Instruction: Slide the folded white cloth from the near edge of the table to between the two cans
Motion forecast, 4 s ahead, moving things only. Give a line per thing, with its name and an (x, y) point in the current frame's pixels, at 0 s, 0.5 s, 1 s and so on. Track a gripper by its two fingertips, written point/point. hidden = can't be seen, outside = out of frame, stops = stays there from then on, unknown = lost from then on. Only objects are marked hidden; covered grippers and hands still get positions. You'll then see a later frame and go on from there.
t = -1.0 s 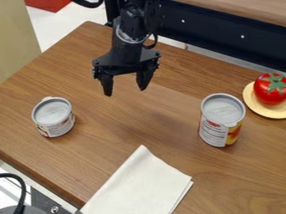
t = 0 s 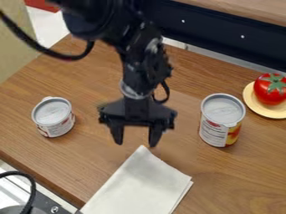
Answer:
folded white cloth: (138, 193) (138, 193) (138, 193) (136, 182) (134, 165) (131, 150) (125, 149) stops
black robot gripper: (119, 144)/(152, 147) (135, 170)/(150, 172) (144, 185)/(151, 187) (144, 176)/(150, 177) (142, 155)/(148, 156) (138, 141)/(144, 142) (130, 137)/(136, 138) (130, 122)/(137, 122) (131, 115)/(139, 114)

